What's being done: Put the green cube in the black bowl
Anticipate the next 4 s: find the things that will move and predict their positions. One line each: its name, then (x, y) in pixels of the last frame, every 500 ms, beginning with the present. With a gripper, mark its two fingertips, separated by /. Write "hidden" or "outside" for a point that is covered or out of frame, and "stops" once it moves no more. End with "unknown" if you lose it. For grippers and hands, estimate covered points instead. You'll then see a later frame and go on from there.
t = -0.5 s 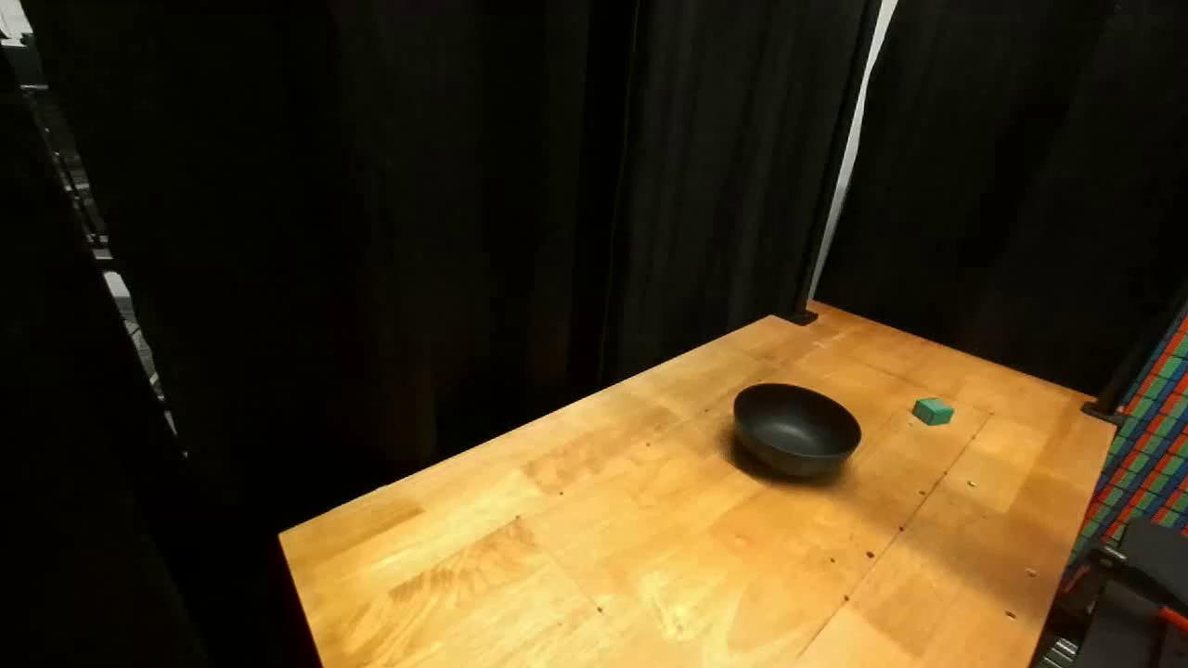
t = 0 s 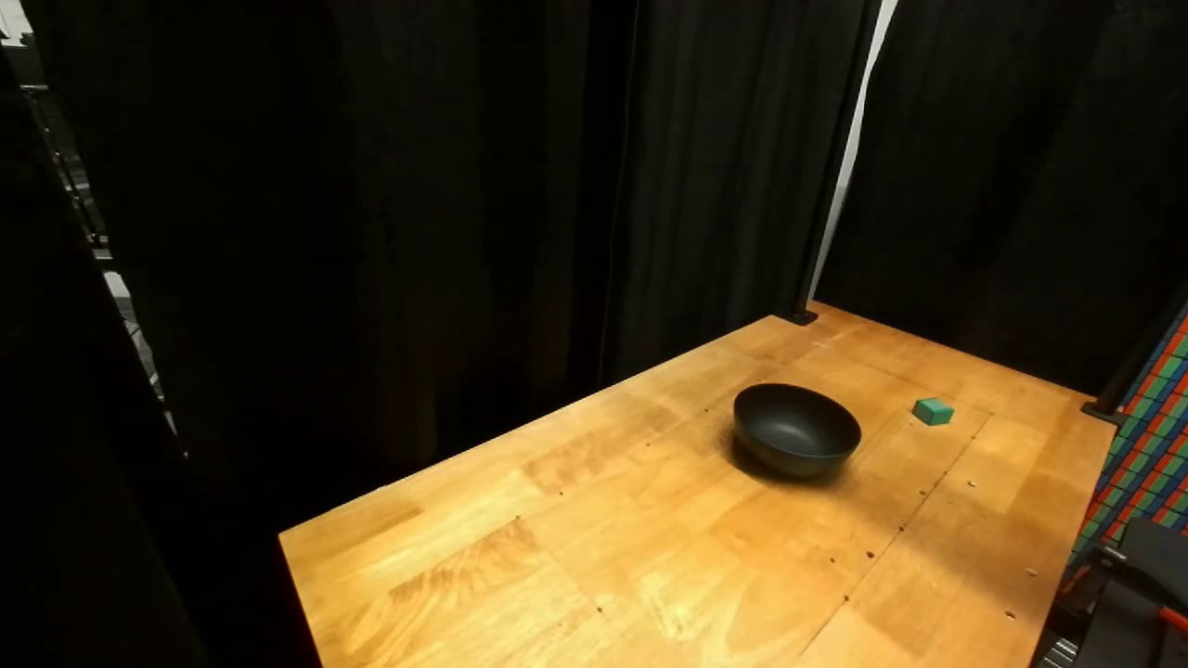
green cube: (932, 410) (932, 410) (932, 410) (932, 410) (932, 410) (933, 411) (949, 412) (951, 378) (911, 393)
gripper: outside (1137, 261)/(1118, 254) (1058, 364)/(1020, 361) (985, 384)/(940, 389) (964, 389)/(915, 398) (955, 397)/(912, 405) (963, 417)/(937, 422) (962, 379)/(932, 378) (918, 398)/(889, 389)

